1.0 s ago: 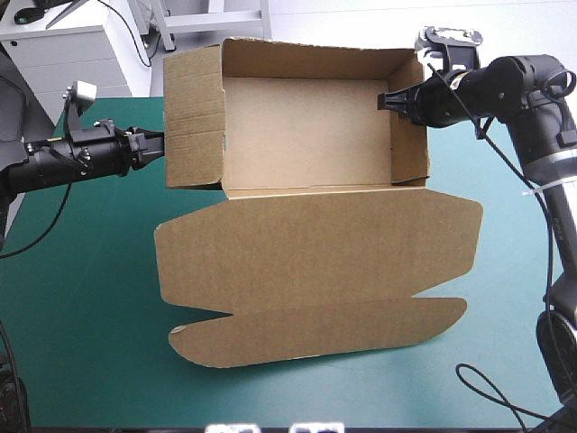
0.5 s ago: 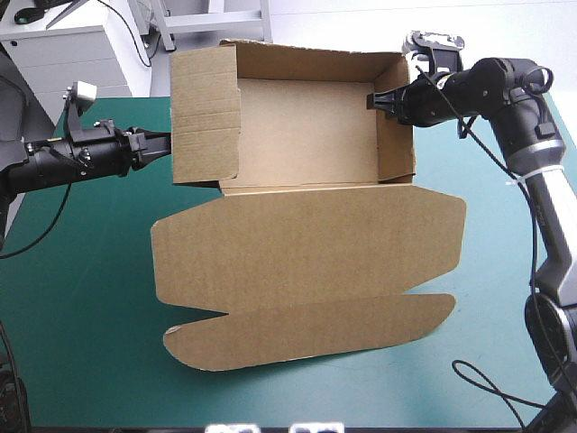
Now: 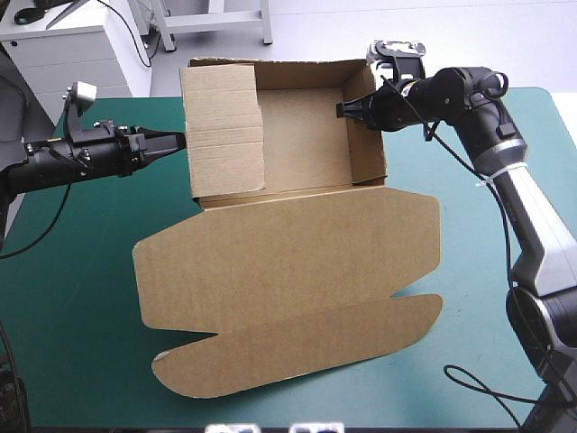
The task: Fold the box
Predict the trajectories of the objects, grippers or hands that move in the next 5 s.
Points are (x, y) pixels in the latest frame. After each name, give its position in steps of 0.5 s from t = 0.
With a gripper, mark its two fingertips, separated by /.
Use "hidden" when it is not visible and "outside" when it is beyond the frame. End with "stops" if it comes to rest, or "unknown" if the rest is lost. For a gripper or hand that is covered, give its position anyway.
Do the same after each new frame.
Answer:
brown cardboard box: (288, 224) (287, 232) (285, 242) (281, 253) (277, 256) (288, 271) (296, 296) stops
left gripper: (185, 138)/(185, 144) (196, 154)/(196, 160) (203, 168)/(203, 175) (203, 181)/(203, 188) (199, 183)/(198, 189) (205, 196)/(201, 199) (225, 230)/(222, 231) (228, 238)/(222, 238) (239, 240)/(204, 231) (217, 199)/(181, 192) (191, 188)/(153, 183)
right gripper: (362, 121)/(368, 120) (353, 127)/(359, 126) (345, 135)/(351, 134) (339, 147)/(344, 145) (340, 152)/(345, 150) (357, 174)/(362, 173) (366, 218)/(371, 217) (359, 227)/(367, 225) (355, 212)/(383, 212) (360, 204)/(389, 203) (362, 201)/(392, 199)

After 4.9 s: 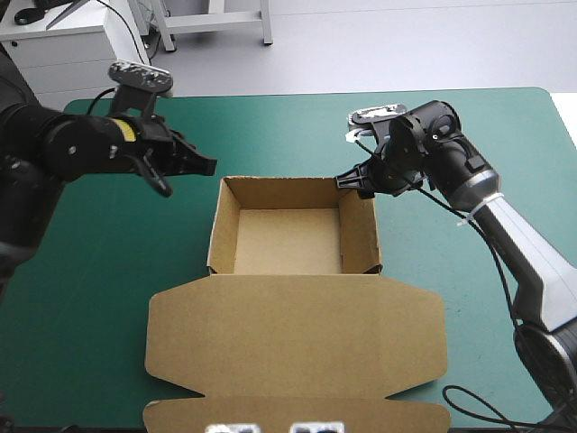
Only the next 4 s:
brown cardboard box: (296, 300) (296, 300) (346, 284) (407, 265) (463, 261) (488, 269) stops
left gripper: (200, 167)/(162, 162) (160, 260)/(120, 254) (146, 301)/(103, 293) (138, 332)/(92, 322) (133, 350)/(86, 338) (130, 348)/(82, 337) (130, 346)/(82, 335) (131, 339)/(84, 333) (132, 337)/(85, 333)
right gripper: (363, 197)/(393, 195) (357, 216)/(386, 213) (419, 212)/(440, 210) (494, 203)/(506, 203) (555, 208)/(559, 209) (575, 199)/(575, 207) (559, 190)/(575, 200) (508, 310)/(550, 311) (493, 350)/(540, 349)

